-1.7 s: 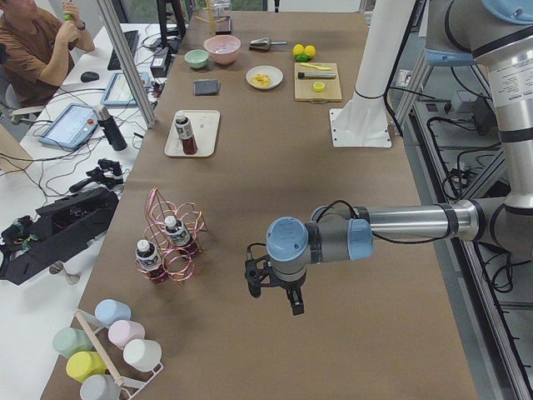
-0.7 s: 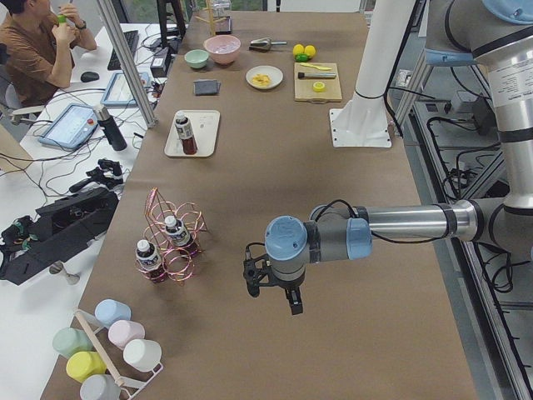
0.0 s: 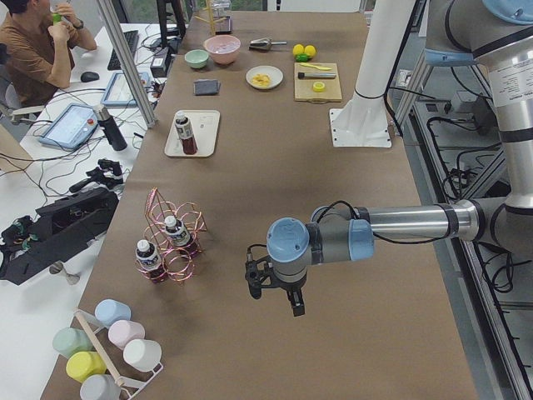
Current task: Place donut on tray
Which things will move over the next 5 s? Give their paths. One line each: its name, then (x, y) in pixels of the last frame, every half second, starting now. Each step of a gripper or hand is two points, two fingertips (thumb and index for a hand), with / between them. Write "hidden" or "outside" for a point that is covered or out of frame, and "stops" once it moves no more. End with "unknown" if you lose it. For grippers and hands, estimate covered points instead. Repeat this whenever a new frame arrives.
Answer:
white plate with yellow donut: (264, 78) (264, 78) (264, 78) (264, 78) (264, 78) (264, 78) (264, 78) (264, 78) (253, 83) (234, 92) (214, 101)
left gripper: (277, 12)/(277, 10) (277, 12)/(277, 10) (277, 12)/(277, 10) (270, 24)/(271, 23) (263, 39)/(265, 37) (261, 55)/(264, 53) (262, 70)/(264, 68) (263, 70)/(265, 68) (256, 75)/(257, 73) (240, 83)/(242, 81) (224, 91)/(226, 90)

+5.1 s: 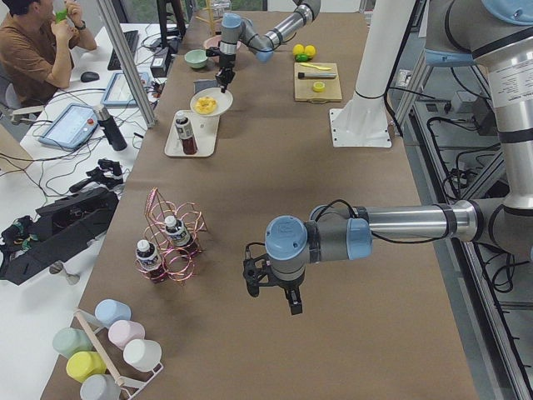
white plate with yellow donut: (212, 102) (207, 108) (200, 116) (195, 123) (194, 125) stops
left gripper: (222, 93)/(224, 91) (218, 99)/(220, 97) (213, 108)/(215, 105) (208, 113)/(212, 111) (206, 113)/(212, 111) (214, 99)/(221, 98) (233, 70)/(240, 68) (251, 46)/(257, 44) (264, 33)/(267, 31) (275, 23)/(276, 20) (278, 19)/(279, 16)
hand on the left: (58, 22)/(67, 21) (60, 21)/(68, 21) (62, 20)/(71, 21) (64, 20)/(73, 22) (66, 22)/(74, 23) stops

